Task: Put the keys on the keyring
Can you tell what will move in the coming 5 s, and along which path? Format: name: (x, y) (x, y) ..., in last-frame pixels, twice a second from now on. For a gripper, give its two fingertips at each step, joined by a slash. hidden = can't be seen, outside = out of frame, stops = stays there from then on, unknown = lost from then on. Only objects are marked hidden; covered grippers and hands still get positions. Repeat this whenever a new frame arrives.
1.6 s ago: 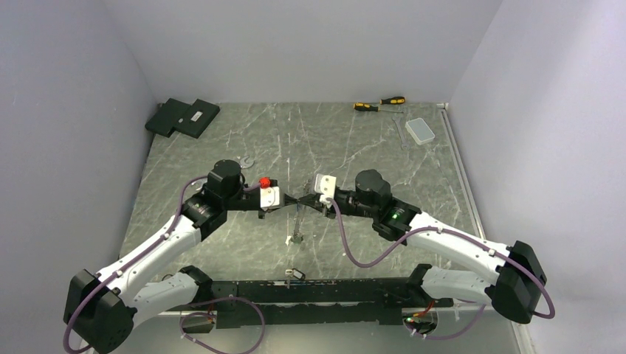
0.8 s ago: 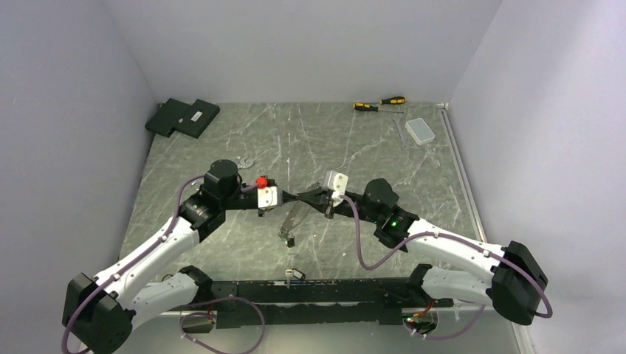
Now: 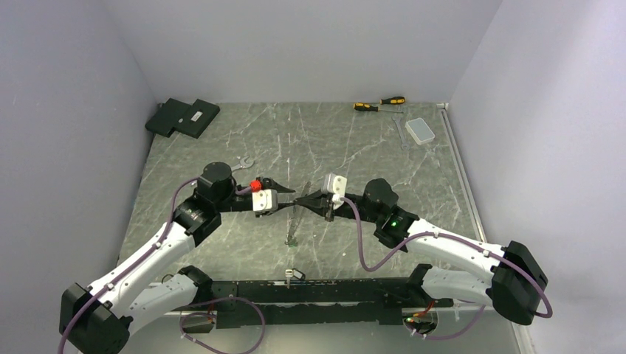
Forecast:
robot's left gripper: (295, 192)/(296, 203) (296, 197)/(296, 202) (295, 202)/(295, 202) (295, 205)/(295, 205) (294, 204)/(294, 204) (293, 201)/(293, 201) (292, 201)/(292, 201) (292, 201)/(292, 201) (292, 201)/(292, 201) (291, 201)/(291, 201) (289, 190)/(290, 205)

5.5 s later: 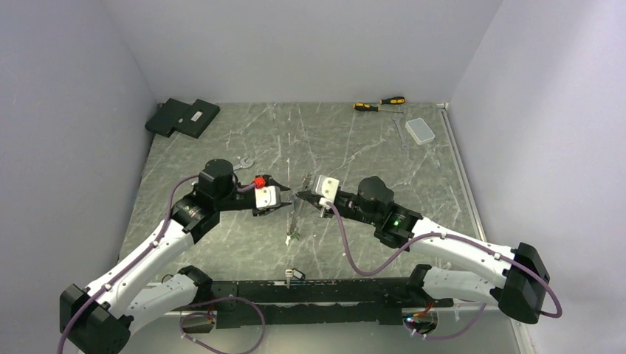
robot's left gripper: (290, 190)/(291, 203) (293, 194)/(293, 197) (294, 196)/(294, 196) (294, 196)/(294, 196) (294, 197)/(294, 197) (291, 191)/(292, 199) (293, 195)/(293, 204) (294, 200)/(294, 205) (294, 202)/(294, 202) (289, 202)/(289, 202) (288, 199)/(288, 199)
robot's right gripper: (297, 193)/(298, 193) (297, 194)/(297, 194) (297, 195)/(297, 194) (297, 192)/(297, 192) (294, 191)/(294, 191) (295, 193)/(296, 192) (294, 202)/(294, 201) (293, 202)/(293, 201) (293, 203)/(293, 202) (297, 202)/(299, 190) (292, 209)/(294, 199)

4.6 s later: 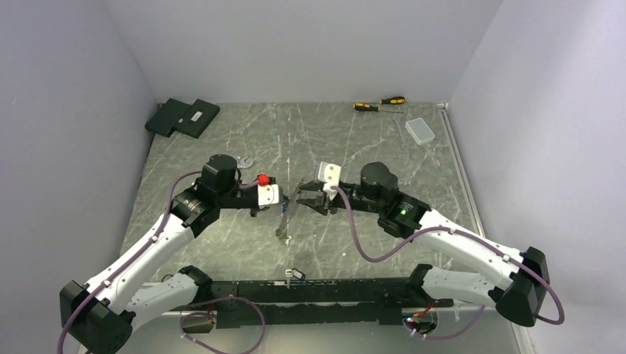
key with blue tag: (285, 205) (286, 206) (287, 205) (287, 206) (288, 205) (286, 206) (291, 206) (293, 196) (293, 192) stops
robot's left gripper: (289, 199)/(289, 199) (287, 200)/(287, 200) (287, 199)/(287, 199) (288, 199)/(288, 199) (289, 199)/(289, 199) (288, 199)/(288, 199) (287, 189)/(288, 197) (290, 189)/(290, 196) stops
robot's right gripper: (296, 200)/(299, 188) (292, 208)/(293, 199) (292, 207)/(293, 197) (289, 199)/(291, 190) (287, 200)/(288, 192) (287, 197)/(287, 197) (293, 197)/(293, 197) (298, 185)/(298, 185) (294, 183)/(294, 183) (290, 181)/(290, 180) (288, 180)/(289, 179)

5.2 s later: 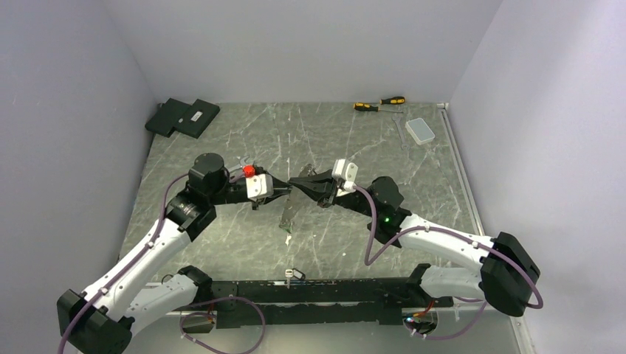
large metal keyring: (298, 197) (293, 196) (293, 198) (296, 199) (297, 199) (297, 200) (293, 200) (290, 196) (287, 181) (286, 183) (286, 173)
key with blue tag: (289, 190) (290, 193) (292, 200) (290, 200) (288, 199) (287, 200) (289, 202) (288, 199) (282, 184) (282, 181) (286, 174)
robot's left gripper: (292, 186)/(293, 190) (284, 181)/(285, 188) (289, 186)/(289, 194) (291, 189)/(291, 194) (292, 190)/(292, 195) (292, 189)/(292, 196) (292, 191)/(292, 194) (289, 188)/(289, 188) (282, 176)/(282, 176) (281, 171)/(281, 171) (285, 166)/(285, 166)
robot's right gripper: (289, 179)/(289, 179) (293, 182)/(293, 181) (291, 187)/(291, 187) (291, 189)/(291, 189) (291, 188)/(291, 188) (291, 189)/(291, 188) (290, 190)/(290, 189) (289, 194)/(292, 183) (290, 197)/(297, 181) (279, 188)/(290, 174) (278, 178)/(287, 168)

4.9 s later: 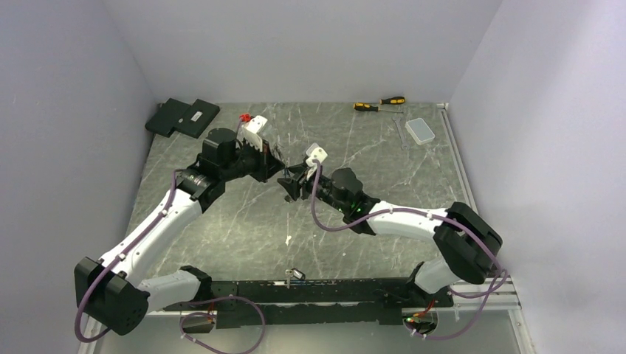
large metal keyring: (285, 172) (290, 177) (295, 175) (297, 176) (299, 180) (300, 183) (301, 186) (301, 188) stops
key with blue tag: (286, 174) (288, 172) hidden hidden hidden hidden hidden hidden (293, 183) stops
robot's left gripper: (284, 165)/(284, 165) (287, 165)/(287, 165) (288, 168)/(288, 168) (291, 171)/(291, 171) (290, 175)/(290, 175) stops
robot's right gripper: (277, 179)/(287, 169) (282, 168)/(287, 164) (288, 168)/(293, 163) (294, 169)/(299, 165) (294, 176)/(298, 170) (296, 180)/(300, 175) (297, 181)/(301, 176) (296, 183)/(300, 178) (292, 201)/(302, 185) (294, 199)/(305, 184) (294, 190)/(307, 175)

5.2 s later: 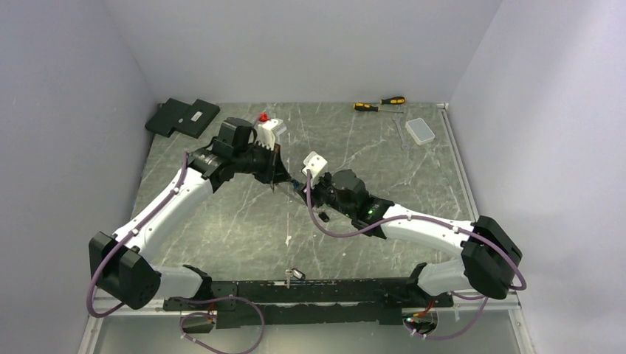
large metal keyring: (296, 189) (296, 190) (296, 191) (298, 192) (299, 188) (316, 165) (315, 170) (300, 190) stops
key with blue tag: (295, 185) (294, 187) (293, 189) (294, 188) (295, 185) (315, 160) (311, 162) (294, 178) stops
robot's left gripper: (290, 178)/(290, 178) (292, 176)/(292, 176) (292, 177)/(292, 177) (288, 175)/(293, 179) (245, 162)/(271, 175) (227, 161)/(256, 172) (226, 160)/(255, 172) (228, 161)/(256, 173) (226, 161)/(255, 173) (223, 158)/(253, 169) (222, 157)/(252, 168)
robot's right gripper: (296, 188)/(307, 176) (299, 183)/(301, 181) (296, 187)/(300, 181) (296, 187)/(297, 185) (303, 185)/(305, 184) (318, 161)/(320, 160) (309, 181)/(311, 181) (307, 173)/(317, 175) (334, 148)/(354, 150) (354, 140)/(377, 138) (352, 150)/(375, 148)

